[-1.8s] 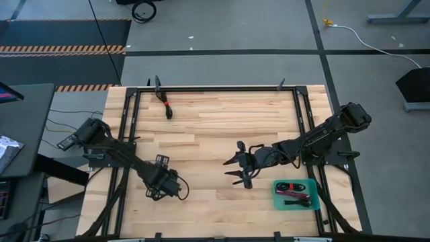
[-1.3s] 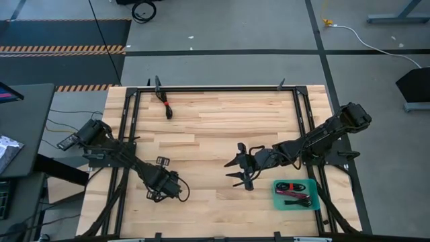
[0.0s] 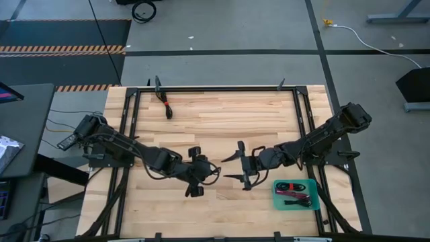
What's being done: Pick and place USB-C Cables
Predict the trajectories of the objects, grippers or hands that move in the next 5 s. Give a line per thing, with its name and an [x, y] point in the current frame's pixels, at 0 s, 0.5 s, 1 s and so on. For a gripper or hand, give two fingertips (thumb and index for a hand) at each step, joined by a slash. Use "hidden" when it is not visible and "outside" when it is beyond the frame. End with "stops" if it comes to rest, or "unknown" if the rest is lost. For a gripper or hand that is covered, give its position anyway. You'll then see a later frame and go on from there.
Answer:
black bundled cable: [214, 171] [218, 171] [221, 169] [224, 168] [229, 167] hidden hidden hidden hidden hidden hidden
robot's left gripper: [211, 172]/[211, 174] [219, 170]/[219, 172] [219, 169]/[220, 171] [213, 161]/[214, 170] [200, 157]/[201, 165] [200, 152]/[202, 160] [199, 156]/[201, 164] stops
robot's right gripper: [223, 176]/[221, 163] [223, 176]/[220, 161] [222, 172]/[221, 165] [223, 169]/[223, 169] [242, 167]/[242, 166] [279, 180]/[278, 180] [297, 192]/[298, 191] [294, 199]/[295, 191] [285, 202]/[286, 193] [285, 192]/[286, 184] [290, 207]/[291, 200]

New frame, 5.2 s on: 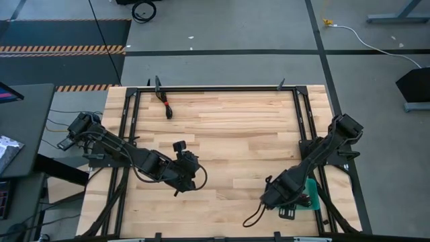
black bundled cable with red strap: [165, 105] [165, 105] hidden hidden hidden hidden hidden hidden hidden [203, 126] [211, 146]
human hand: outside outside outside outside outside [153, 241]/[151, 230] [162, 236]/[161, 225] outside outside outside outside
robot's left gripper: [199, 157]/[201, 166] [194, 150]/[196, 158] [182, 135]/[185, 142] [170, 116]/[172, 122] [164, 106]/[162, 114] [170, 103]/[166, 112] [174, 106]/[167, 114] [166, 110]/[166, 111] [186, 105]/[186, 106] [209, 115]/[209, 116] [216, 138]/[216, 139]
robot's right gripper: [291, 208]/[292, 200] [271, 183]/[271, 176] [233, 157]/[234, 150] [231, 158]/[232, 152] [224, 161]/[225, 155] [223, 164]/[225, 157] [226, 166]/[227, 159] [226, 163]/[227, 157] [224, 157]/[226, 150] [219, 159]/[221, 152] [219, 156]/[223, 145]

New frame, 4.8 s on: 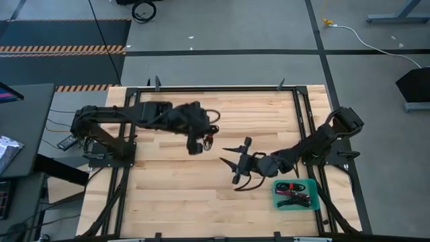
black bundled cable with red strap: [208, 141] [216, 155] [220, 155] [223, 160] [230, 174] [271, 190] [288, 200] stops
robot's left gripper: [212, 130]/[212, 132] [220, 146]/[220, 147] [224, 152]/[224, 156] [199, 137]/[201, 146] [188, 139]/[190, 148] [194, 146]/[196, 155] [198, 148]/[200, 157] [201, 157]/[203, 165] stops
robot's right gripper: [220, 158]/[222, 149] [217, 159]/[221, 144] [217, 153]/[218, 149] [218, 155]/[219, 153] [234, 173]/[234, 170] [288, 198]/[288, 195] [304, 202]/[305, 200] [304, 200]/[305, 198] [305, 203]/[306, 199] [304, 200]/[307, 191] [283, 189]/[285, 181]

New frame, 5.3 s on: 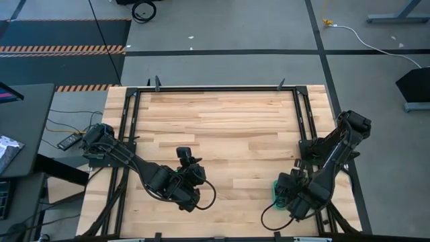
black bundled cable with red strap: [291, 202] [291, 202] hidden [292, 206] [292, 206] [287, 202] [267, 191] [245, 175] [227, 165] [214, 158] [211, 152]
black bundled cable: hidden hidden hidden hidden hidden hidden [263, 183] [252, 173] [233, 162] [220, 154] [216, 149]
green plastic tray: [296, 194] [296, 194] [296, 195] [296, 198] [296, 198] [292, 195] [272, 184] [250, 169] [230, 158] [217, 151] [213, 146]
black coiled cable with red strap: hidden hidden hidden hidden hidden hidden hidden hidden [220, 150] [216, 146] [212, 142]
robot's left gripper: [202, 158]/[203, 167] [202, 159]/[203, 167] [202, 159]/[203, 167] [202, 159]/[203, 167] [202, 159]/[203, 167] [201, 159]/[203, 167] [188, 163]/[188, 171] [187, 165]/[188, 173] [187, 168]/[189, 176] [183, 177]/[186, 186] [182, 181]/[184, 190]
robot's right gripper: [289, 185]/[291, 178] [294, 188]/[295, 180] [294, 185]/[294, 179] [294, 186]/[295, 180] [293, 187]/[293, 182] [293, 184]/[293, 184] [270, 174]/[270, 174] [247, 156]/[247, 156] [230, 145]/[230, 145] [214, 140]/[214, 140] [213, 134]/[213, 134]

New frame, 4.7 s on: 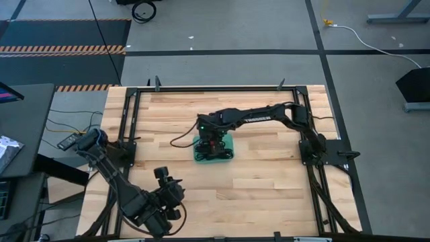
robot's left gripper: [182, 180]/[185, 189] [182, 181]/[184, 190] [182, 181]/[184, 190] [182, 181]/[184, 190] [182, 182]/[184, 190] [182, 182]/[184, 190] [182, 182]/[185, 191] [184, 180]/[186, 189] [186, 155]/[190, 162] [204, 149]/[205, 157] [221, 156]/[220, 164]
robot's right gripper: [211, 137]/[211, 137] [213, 134]/[213, 134] [212, 136]/[212, 136] [212, 137]/[212, 137] [211, 138]/[211, 136] [211, 139]/[211, 136] [210, 134]/[211, 130] [213, 144]/[213, 140] [208, 152]/[208, 148] [233, 137]/[234, 133] [238, 133]/[240, 129]

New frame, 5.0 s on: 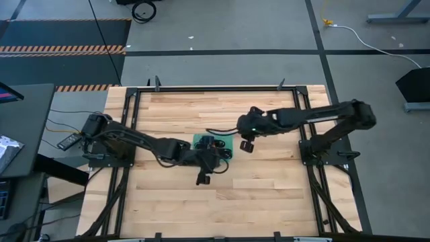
robot's left gripper: [221, 156]/[220, 164] [225, 150]/[224, 155] [197, 138]/[197, 138] [185, 137]/[185, 137] [175, 140]/[175, 140] [175, 142]/[175, 142] [171, 142]/[171, 142] stops
robot's right gripper: [238, 133]/[240, 129] [240, 137]/[241, 133] [249, 132]/[250, 128] [258, 137]/[258, 133] [264, 142]/[264, 138] [267, 141]/[266, 137] [272, 142]/[271, 138] [270, 143]/[269, 139] [268, 140]/[268, 136] [268, 137]/[268, 136] [265, 139]/[265, 139]

